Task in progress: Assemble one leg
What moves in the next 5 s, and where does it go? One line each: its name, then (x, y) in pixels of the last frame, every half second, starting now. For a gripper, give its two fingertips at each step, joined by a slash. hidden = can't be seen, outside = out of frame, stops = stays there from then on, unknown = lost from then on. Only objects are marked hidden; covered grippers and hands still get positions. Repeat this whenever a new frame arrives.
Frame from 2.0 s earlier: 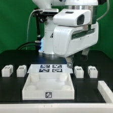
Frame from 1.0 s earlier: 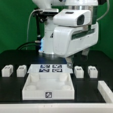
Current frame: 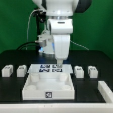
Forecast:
white square tabletop: (49, 86) (49, 86) (49, 86) (52, 87) (55, 88) (59, 89) (79, 93) stops
gripper: (60, 66)/(59, 60) (50, 78)/(48, 70) (48, 80)/(47, 73) (47, 77)/(47, 76) (47, 77)/(47, 76) (54, 79)/(54, 78) (72, 84)/(72, 83) (76, 85)/(76, 84) (77, 88)/(75, 82) (77, 90)/(75, 81) (73, 82)/(74, 74)

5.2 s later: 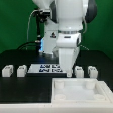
white table leg with tags: (93, 72) (93, 72) (93, 72) (93, 72) (93, 72) (93, 72) (93, 72) (93, 72) (93, 72) (94, 72) (94, 68)
gripper: (70, 76)/(73, 69) (76, 68)/(85, 63) (76, 68)/(87, 63) (92, 65)/(105, 61) (91, 64)/(106, 62) (87, 65)/(103, 64) (88, 66)/(103, 64) (88, 70)/(103, 68) (89, 72)/(103, 70) (93, 71)/(100, 70) (93, 71)/(99, 70)

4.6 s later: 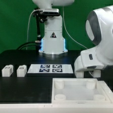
white table leg with tags: (95, 72) (94, 67) (93, 62) (91, 55) (91, 57) (91, 59) (94, 64) (99, 73) (102, 81) (102, 83) (101, 85)
gripper: (93, 71)/(99, 70) (93, 71)/(99, 70) (90, 63)/(97, 61) (88, 51)/(96, 49) (87, 55)/(95, 54) (84, 51)/(93, 51) (88, 56)/(97, 55) (92, 68)/(101, 66) (97, 75)/(106, 73) (96, 76)/(106, 74) (93, 78)/(103, 76)

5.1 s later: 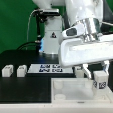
gripper: (94, 79)/(103, 77) (95, 79)/(104, 78) (89, 81)/(109, 78) (88, 81)/(109, 78) (91, 75)/(112, 71) (93, 77)/outside (89, 80)/(110, 73) (88, 85)/(109, 78) (94, 83)/(105, 80) (94, 81)/(105, 81) (96, 80)/(104, 82)

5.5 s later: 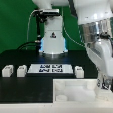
white table leg with tags: (103, 86) (101, 86) (100, 86) (101, 86) (103, 86) (103, 87) (103, 87) (102, 87) (102, 87) (102, 87) (101, 87)
gripper: (104, 79)/(107, 83) (101, 77)/(111, 84) (95, 78)/outside (94, 81)/outside (99, 80)/(110, 82) (100, 81)/(105, 84) (102, 81)/(106, 85) (96, 80)/outside (92, 82)/outside (98, 82)/(110, 82) (98, 81)/(105, 84)

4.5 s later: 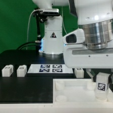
gripper: (98, 82)/(110, 82) (98, 81)/(105, 84) (102, 81)/(107, 85) (96, 80)/outside (91, 84)/outside (97, 83)/(109, 83) (96, 82)/(105, 85) (102, 80)/(106, 84) (98, 80)/(112, 85) (92, 83)/outside (92, 85)/outside

